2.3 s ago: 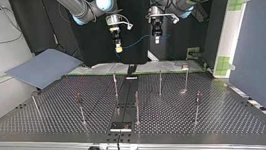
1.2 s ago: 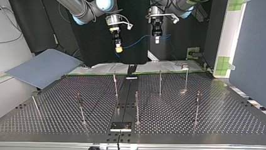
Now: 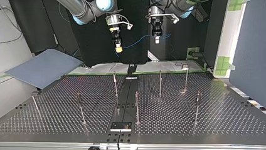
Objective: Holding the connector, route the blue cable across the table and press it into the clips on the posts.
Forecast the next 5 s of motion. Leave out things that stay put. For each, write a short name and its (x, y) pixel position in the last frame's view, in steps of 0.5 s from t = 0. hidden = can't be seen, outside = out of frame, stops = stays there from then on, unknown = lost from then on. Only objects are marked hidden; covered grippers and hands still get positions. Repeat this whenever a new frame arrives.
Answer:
blue cable: (153, 41) (153, 41) (153, 41) (153, 41) (153, 40) (154, 42) (154, 41) (155, 44) (158, 48) (163, 52) (169, 52)
robot's left gripper: (157, 43) (157, 43) (157, 43) (157, 42) (157, 42) (161, 46) (163, 44) (160, 42) (161, 47) (172, 52) (180, 56)
robot's right gripper: (120, 50) (120, 50) (120, 49) (121, 48) (122, 42) (122, 42) (122, 42) (125, 53) (131, 59) (132, 66) (138, 59)

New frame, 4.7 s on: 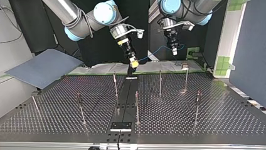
blue cable: (165, 52) (171, 51) (175, 52) (178, 55) (181, 60) (186, 67) (191, 73) (194, 77) (194, 81) (194, 86) (195, 89)
robot's left gripper: (175, 54) (182, 56) (188, 61) (193, 63) (198, 69) (206, 77) (212, 84) (217, 90) (216, 97) (214, 102) (219, 108)
robot's right gripper: (135, 64) (139, 58) (142, 59) (146, 64) (148, 73) (153, 81) (156, 89) (160, 91) (163, 93) (161, 96) (160, 96)

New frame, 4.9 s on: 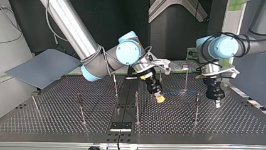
blue cable: (195, 89) (195, 90) (195, 90) (194, 90) (193, 89) (190, 85) (186, 81) (184, 79) (181, 76) (176, 75) (174, 75)
robot's left gripper: (218, 107) (219, 109) (226, 108) (220, 106) (214, 97) (204, 94) (205, 92) (200, 88) (200, 83) (188, 78) (186, 79)
robot's right gripper: (161, 96) (158, 100) (155, 101) (155, 101) (156, 101) (158, 99) (159, 99) (162, 97) (161, 98) (160, 101) (161, 100)

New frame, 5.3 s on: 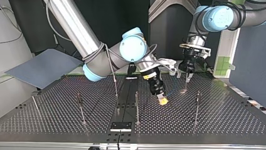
blue cable: (175, 76) (178, 77) (181, 78) (186, 79) (192, 81) (197, 84) (196, 87) (195, 89) (194, 90) (194, 93) (194, 92)
robot's left gripper: (184, 79) (180, 78) (183, 80) (192, 82) (209, 85) (215, 93) (215, 98) (212, 99) (211, 106) (212, 104) (213, 103)
robot's right gripper: (163, 98) (166, 96) (172, 93) (173, 93) (174, 95) (174, 95) (173, 96) (170, 97) (168, 98) (165, 102) (160, 104)

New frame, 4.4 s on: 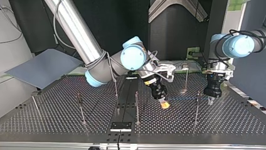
robot's left gripper: (212, 104) (213, 104) (217, 102) (220, 92) (212, 85) (200, 79) (191, 86) (186, 97) (182, 103) (185, 102) (186, 95)
robot's right gripper: (166, 102) (161, 104) (161, 104) (157, 105) (153, 104) (154, 103) (154, 103) (154, 103) (154, 103) (155, 103) (156, 99)

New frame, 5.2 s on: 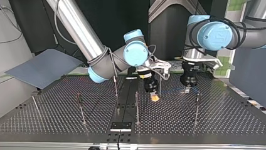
blue cable: (190, 87) (188, 82) (187, 79) (186, 76) (184, 74) (184, 76) (184, 76) (184, 77) (183, 79) stops
robot's left gripper: (187, 92) (184, 83) (175, 70) (172, 59) (167, 64) (170, 68) (171, 72) (170, 76) (170, 79) (173, 86) (173, 81)
robot's right gripper: (156, 95) (153, 87) (149, 77) (146, 69) (143, 70) (141, 72) (142, 73) (142, 75) (138, 78) (135, 81) (133, 80)

